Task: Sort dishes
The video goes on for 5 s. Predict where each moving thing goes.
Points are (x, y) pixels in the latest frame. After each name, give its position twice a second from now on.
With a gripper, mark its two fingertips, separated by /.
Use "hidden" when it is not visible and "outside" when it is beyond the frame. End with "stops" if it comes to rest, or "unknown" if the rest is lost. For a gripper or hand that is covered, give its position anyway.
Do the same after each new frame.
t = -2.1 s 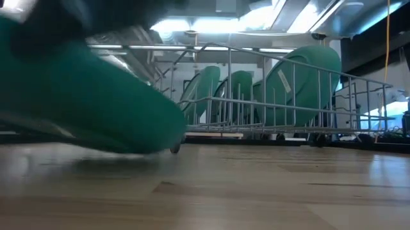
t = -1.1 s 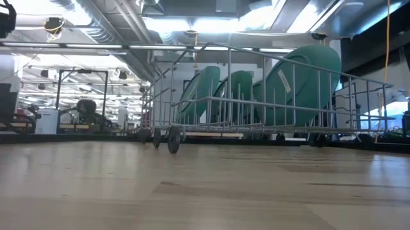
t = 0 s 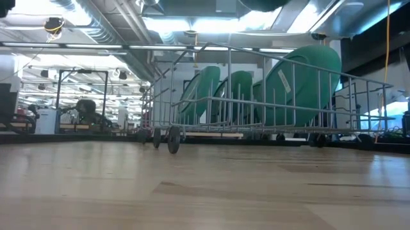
green plate: (264, 1) (213, 3) hidden (215, 5) (230, 28) (240, 58) (240, 75) (243, 75) (245, 75) stops
robot's right gripper: outside outside outside outside outside outside (254, 25)/(254, 33) (255, 7)/(254, 23) (258, 33)/(259, 45) (261, 29)/(262, 41) (261, 11)/(263, 24)

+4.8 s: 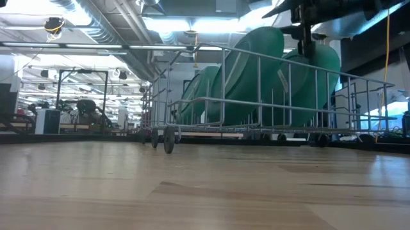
robot's left gripper: outside outside outside outside (114, 44)/(114, 44) (126, 68)/(126, 68) (131, 82)/(131, 82) (134, 90)/(134, 90) (131, 99)/(131, 99) (128, 103)/(128, 103) (128, 103)/(128, 103)
robot's right gripper: (261, 19)/(262, 32) (268, 15)/(271, 26) outside/(273, 5) outside outside/(314, 7) (318, 5)/(311, 17) (313, 20)/(307, 30) outside/(314, 1) outside (361, 1)/(342, 15) (361, 8)/(343, 22)

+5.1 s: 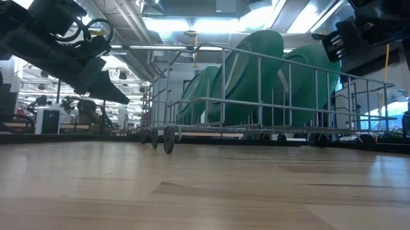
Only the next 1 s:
robot's right gripper: (358, 10)/(340, 23) (346, 18)/(331, 29) (339, 22)/(326, 33)

